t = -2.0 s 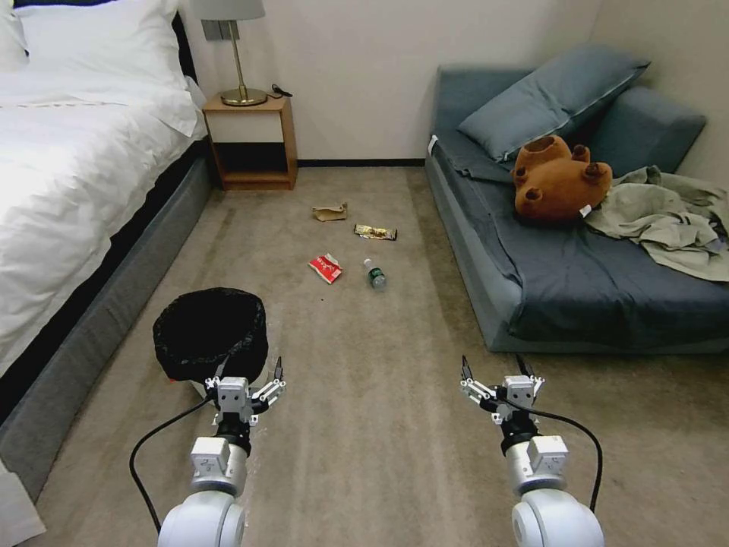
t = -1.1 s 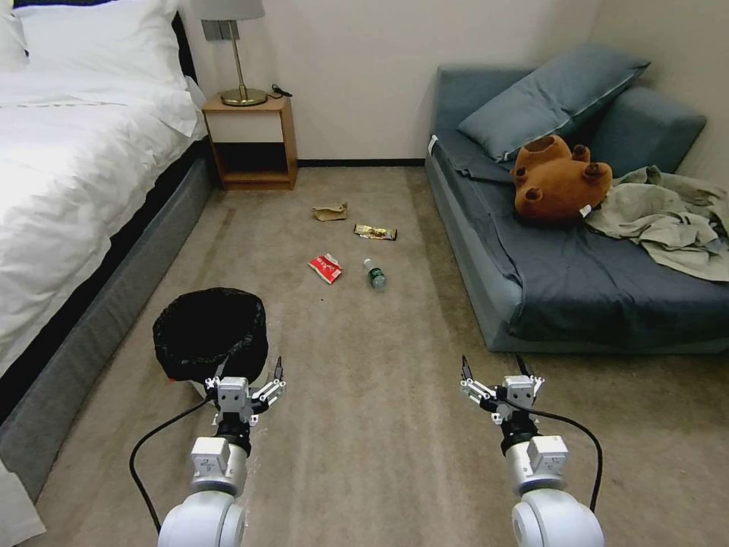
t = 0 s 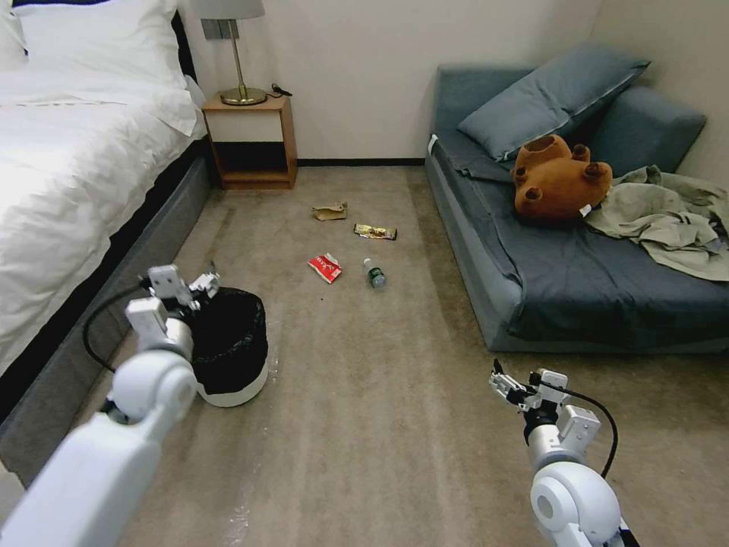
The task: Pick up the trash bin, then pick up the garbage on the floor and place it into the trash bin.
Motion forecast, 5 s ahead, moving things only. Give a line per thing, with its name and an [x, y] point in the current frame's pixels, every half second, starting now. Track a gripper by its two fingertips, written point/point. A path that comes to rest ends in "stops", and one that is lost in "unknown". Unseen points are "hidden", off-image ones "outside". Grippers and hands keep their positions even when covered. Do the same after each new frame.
white trash bin with black liner: [213, 344] [213, 344] [213, 344] [213, 344] [213, 344] [213, 344] [213, 344] [213, 344] [216, 332] [207, 330] [186, 323]
robot's left gripper: [166, 269]/[208, 263] [128, 244]/[173, 237] [100, 259]/[143, 256] [91, 298]/[136, 292] [107, 294]/[149, 289] [144, 313]/[181, 310] [145, 318]/[180, 315] [149, 327]/[185, 324] [159, 327]/[170, 326] [151, 323]/[158, 323] [144, 290]/[147, 290]
robot's right gripper: [544, 375]/[496, 360] [580, 315]/[526, 307] [562, 328]/[511, 321] [537, 331]/[489, 327] [521, 338]/[474, 335] [519, 346]/[472, 341] [524, 346]/[477, 342] [524, 344]/[477, 341] [519, 346]/[472, 341] stops

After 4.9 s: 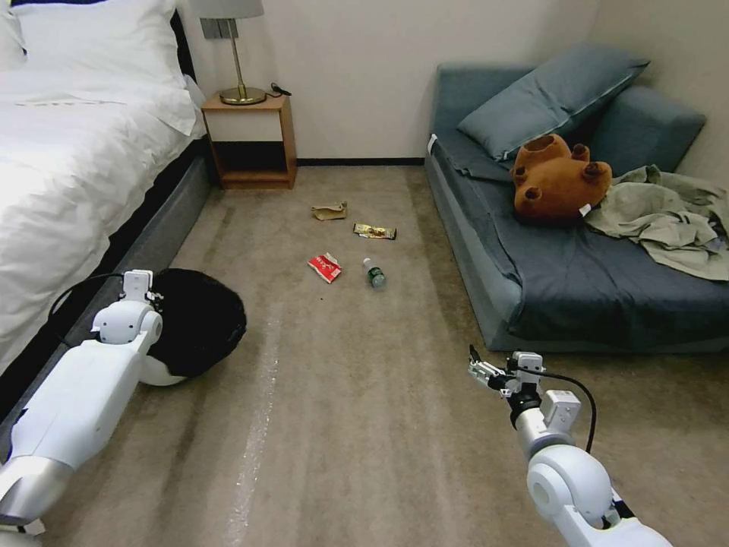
white trash bin with black liner: [187, 326] [182, 311] [178, 292] [179, 291] [178, 291] [182, 293] [186, 296] stops
plastic bottle with green label: [376, 276] [376, 276] [376, 276] [376, 276] [376, 276] [376, 277] [377, 284] [378, 294] [378, 303] [380, 318] [379, 333]
red and white snack wrapper: [326, 268] [326, 268] [326, 268] [326, 268] [326, 268] [326, 269] [327, 275] [325, 284] [323, 293] [323, 308] [320, 321]
robot's left gripper: [145, 294]/[148, 294] [140, 276]/[143, 276] [129, 254]/[132, 255] [131, 253]/[134, 253] [130, 252]/[133, 253] [135, 255]/[138, 255] [138, 258]/[141, 258] stops
robot's right gripper: [518, 350]/[471, 346] [521, 343]/[473, 341] [515, 335]/[468, 337] [498, 346]/[453, 350] [495, 345]/[450, 351] [488, 341]/[444, 348] [486, 341]/[442, 349] [483, 343]/[440, 350] [476, 344]/[434, 352] [471, 339]/[429, 348] [468, 337]/[426, 346]

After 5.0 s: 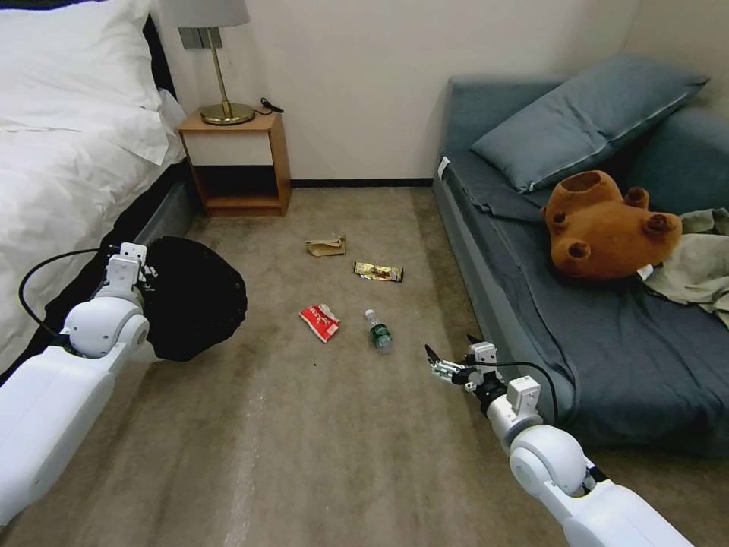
white trash bin with black liner: [183, 300] [183, 300] [183, 301] [182, 300] [182, 300] [184, 304] [190, 310] [197, 320] [200, 328] stops
plastic bottle with green label: [379, 333] [381, 355] [382, 377] [383, 401] [383, 427] [385, 447] stops
red and white snack wrapper: [320, 321] [318, 342] [316, 362] [313, 383] [309, 408] [307, 426] stops
robot's left gripper: [138, 261]/[141, 262] [137, 261]/[139, 262] [137, 263]/[140, 263] [139, 264]/[142, 264] [136, 263]/[139, 263] [134, 264]/[137, 264] [146, 272]/[149, 272] [153, 282]/[156, 283] [157, 291]/[160, 291] stops
robot's right gripper: [468, 337]/[426, 346] [465, 337]/[424, 347] [464, 342]/[423, 352] [461, 343]/[421, 353] [457, 346]/[417, 357] [451, 349]/[411, 360] [440, 342]/[402, 355] [415, 350]/[381, 365] [389, 379]/[356, 397] [387, 417]/[356, 438] [390, 427]/[362, 446]

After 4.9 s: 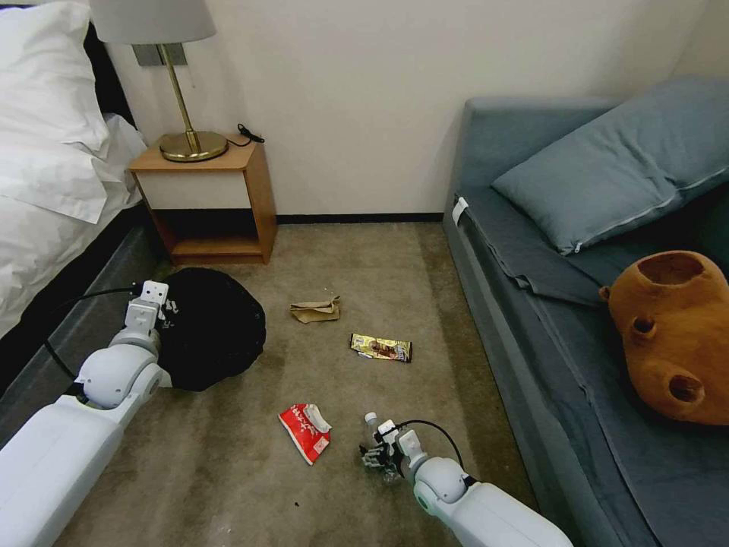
white trash bin with black liner: [203, 329] [202, 325] [214, 323] [226, 321] [237, 322] [248, 323] [245, 324] [241, 326] [189, 319] stops
plastic bottle with green label: [385, 452] [386, 449] [383, 384] [370, 329] [320, 316] [269, 303] [263, 322] [256, 341] [202, 335] [196, 334] [196, 334]
robot's left gripper: [162, 293]/[165, 293] [161, 288]/[164, 288] [158, 287]/[161, 288] [188, 283]/[191, 284] [206, 285]/[209, 285] [208, 286]/[211, 286] [204, 286]/[207, 286] [198, 289]/[200, 290] [145, 282]/[147, 283] [137, 282]/[140, 282] [137, 282]/[139, 282]
robot's right gripper: [391, 426]/[360, 446] [384, 429]/[369, 438] [383, 407]/[376, 412] [364, 297]/[355, 300] [292, 264]/[282, 268] [261, 286]/[251, 290] [267, 286]/[238, 297] [286, 271]/[246, 285] [352, 334]/[318, 351] [355, 383]/[322, 402] [344, 407]/[311, 427]

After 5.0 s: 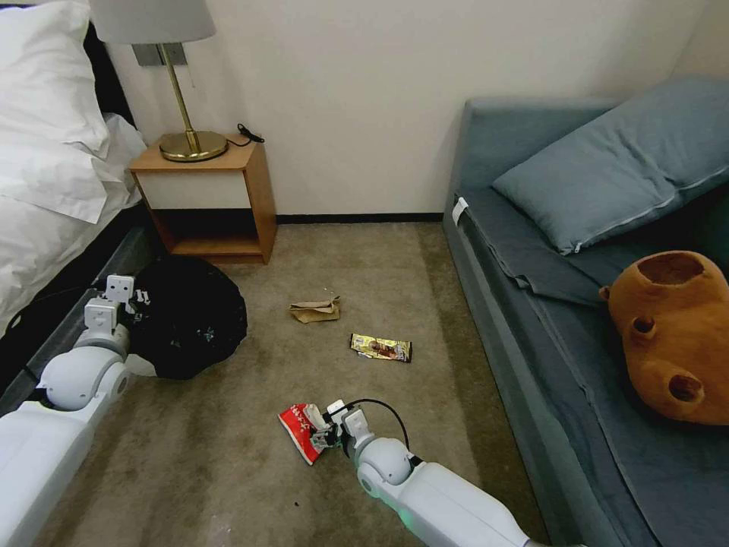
white trash bin with black liner: [183, 318] [190, 319] [188, 319] [188, 319] [188, 321] [207, 316] [223, 313] [228, 317] [231, 319] [212, 320] [197, 322]
plastic bottle with green label: [196, 334] [203, 336] [200, 336] [200, 336] [199, 338] [218, 334] [234, 331] [239, 335] hidden hidden hidden
red and white snack wrapper: [306, 432] [306, 432] [306, 432] [303, 434] [316, 403] [306, 312] [292, 248] [257, 291] [253, 332] [232, 332] [216, 334]
robot's left gripper: [137, 282]/[139, 282] [144, 283]/[146, 284] [142, 283]/[145, 283] [142, 283]/[145, 283] [142, 285]/[144, 286] [151, 285]/[153, 286] [178, 277]/[180, 277] [186, 279]/[188, 280] [189, 283]/[191, 283] [172, 285]/[175, 285] [147, 286]/[150, 287]
robot's right gripper: [344, 407]/[311, 427] [333, 411]/[301, 433] [326, 417]/[303, 433] [315, 428]/[309, 432] [323, 401]/[323, 401] [336, 339]/[336, 339] [305, 239]/[305, 239] [258, 294]/[258, 294] [261, 309]/[248, 316] [307, 278]/[273, 290] [389, 316]/[353, 326]

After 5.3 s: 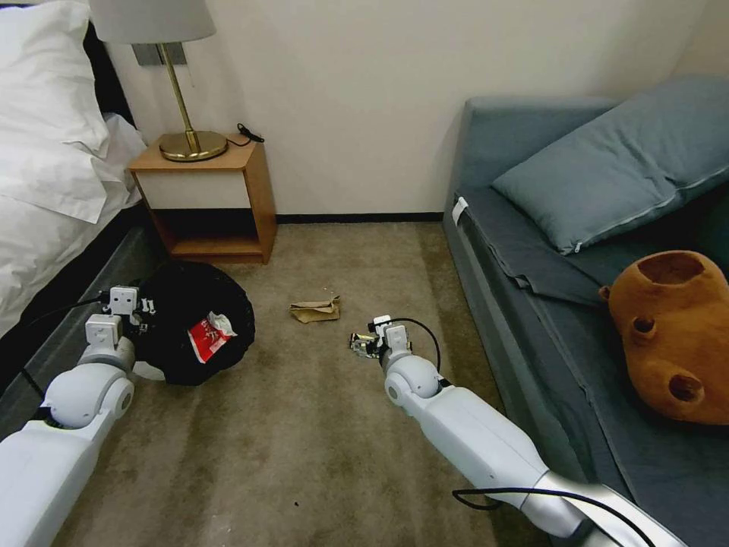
white trash bin with black liner: [191, 324] [188, 328] [188, 330] [188, 332] [187, 333] [187, 336] [189, 338] [190, 338] [193, 345] [197, 352] [188, 356]
red and white snack wrapper: [211, 336] [207, 341] [207, 342] [207, 344] [206, 346] [206, 348] [209, 350] [210, 351] [211, 358] [215, 365] [206, 368]
robot's left gripper: [143, 290]/[146, 290] [139, 295]/[142, 295] [138, 296]/[141, 296] [139, 298]/[142, 298] [140, 299]/[143, 299] [139, 304]/[142, 304] [142, 304]/[145, 304] [142, 305]/[145, 306] [145, 311]/[147, 311] [149, 318]/[151, 318] [139, 323]/[142, 323]
robot's right gripper: [392, 327]/[356, 335] [387, 332]/[351, 339] [385, 333]/[349, 340] [386, 334]/[350, 341] [384, 336]/[348, 343] [383, 337]/[348, 346] [383, 339]/[348, 347] [383, 340]/[348, 348] [383, 342]/[348, 351] [382, 344]/[348, 354] [384, 343]/[351, 356]

